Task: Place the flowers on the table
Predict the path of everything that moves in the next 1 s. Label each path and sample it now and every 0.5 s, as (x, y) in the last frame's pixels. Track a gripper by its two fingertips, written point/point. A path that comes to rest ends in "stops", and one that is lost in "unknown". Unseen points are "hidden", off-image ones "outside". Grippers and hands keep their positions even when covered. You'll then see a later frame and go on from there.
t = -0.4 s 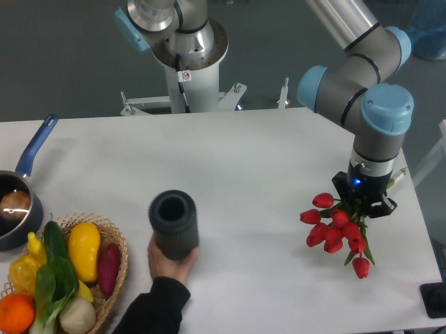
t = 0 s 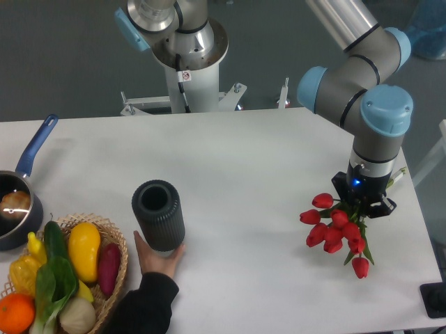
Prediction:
red tulip bouquet: (345, 225) (323, 228) (326, 241)
robot gripper: (356, 209)/(364, 215) (334, 213)/(342, 219) (313, 202)/(349, 222)

